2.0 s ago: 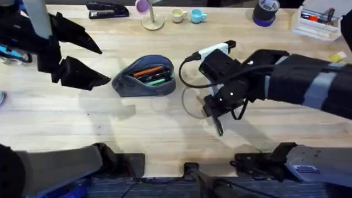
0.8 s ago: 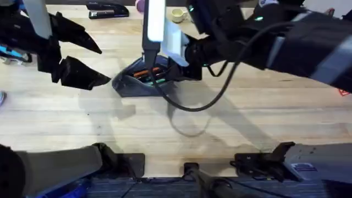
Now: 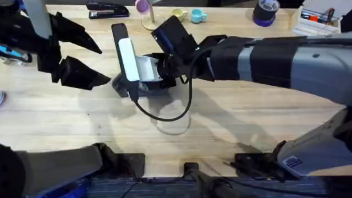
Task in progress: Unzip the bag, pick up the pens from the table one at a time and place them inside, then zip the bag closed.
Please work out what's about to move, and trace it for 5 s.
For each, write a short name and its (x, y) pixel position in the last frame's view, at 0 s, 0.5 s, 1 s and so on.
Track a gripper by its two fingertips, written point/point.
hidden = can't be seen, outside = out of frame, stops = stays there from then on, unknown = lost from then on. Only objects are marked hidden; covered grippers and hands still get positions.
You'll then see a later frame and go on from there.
robot's left gripper: (102, 52)/(111, 76) (102, 52)/(111, 76) (102, 52)/(111, 76) (102, 52)/(111, 76) (102, 52)/(111, 76) (102, 51)/(111, 75) (91, 48)/(100, 76) (89, 60)/(94, 87) (95, 66)/(99, 88) stops
robot's right gripper: (144, 79)/(144, 79) (143, 76)/(143, 76) (143, 72)/(143, 72) (143, 83)/(141, 56) (138, 78)/(141, 50) (133, 66)/(141, 35) (136, 72)/(153, 49) (136, 70)/(156, 50) (133, 64)/(159, 56) (124, 70)/(152, 65) (116, 78)/(148, 72)

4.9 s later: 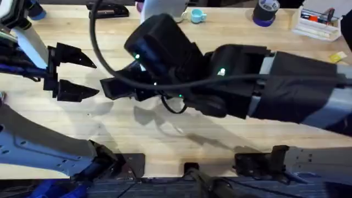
robot's right gripper: (116, 81)/(148, 73) (109, 78)/(141, 72) (107, 85)/(137, 78) (105, 89)/(134, 82) (106, 90)/(133, 84) (113, 82)/(132, 80) (125, 76)/(129, 76) (127, 75)/(127, 75) (129, 68)/(129, 68) (126, 60)/(126, 60) (103, 81)/(130, 65)

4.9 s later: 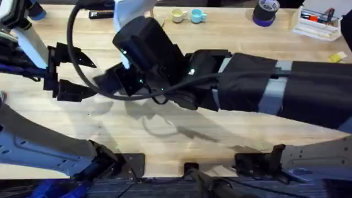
robot's left gripper: (96, 67)/(99, 88) (96, 67)/(99, 88) (96, 67)/(99, 88) (96, 67)/(99, 88) (95, 67)/(98, 89) (95, 67)/(98, 89) (95, 67)/(98, 88) (95, 65)/(99, 87) (100, 65)/(104, 85) (119, 62)/(121, 82) (125, 70)/(125, 71)
robot's right gripper: (106, 74)/(127, 63) (105, 85)/(133, 70) (105, 86)/(133, 74) (96, 88)/(124, 77) (98, 84)/(126, 75) (111, 81)/(129, 77) (124, 77)/(124, 77) (119, 70)/(119, 70) (121, 65)/(121, 65) (123, 63)/(123, 63) (127, 57)/(127, 57)

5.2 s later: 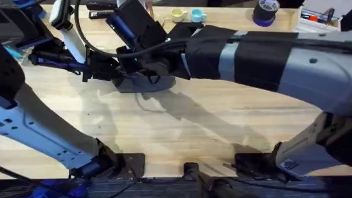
robot's left gripper: (125, 71)/(125, 71) (124, 66)/(125, 75) (124, 63)/(126, 81) (112, 59)/(113, 78) (87, 50)/(91, 69) (87, 50)/(91, 69) (83, 51)/(87, 70) (71, 52)/(78, 71) stops
robot's right gripper: (128, 56)/(128, 56) (129, 56)/(129, 56) (128, 54)/(128, 54) (118, 68)/(143, 55) (108, 79)/(139, 64) (102, 86)/(135, 74) (103, 84)/(134, 77) (100, 83)/(129, 77) (108, 79)/(131, 75) (124, 77)/(124, 77) (123, 77)/(123, 77)

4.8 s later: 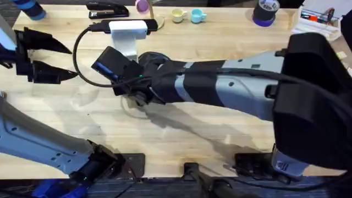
robot's left gripper: (71, 52)/(78, 70) (73, 51)/(79, 70) (91, 49)/(94, 68) (113, 60)/(111, 76) (124, 63)/(122, 74) (125, 68)/(125, 69) (126, 68)/(126, 68) (127, 68)/(127, 68) (128, 68)/(128, 68) (126, 68)/(126, 68) (127, 64)/(125, 73)
robot's right gripper: (124, 78)/(124, 78) (117, 72)/(117, 72) (120, 69)/(120, 69) (122, 66)/(122, 66) (122, 66)/(122, 66) (129, 66)/(129, 66) (153, 62)/(153, 62) (184, 60)/(185, 60) (209, 69)/(209, 69) (209, 64)/(222, 66) (206, 52)/(231, 52)

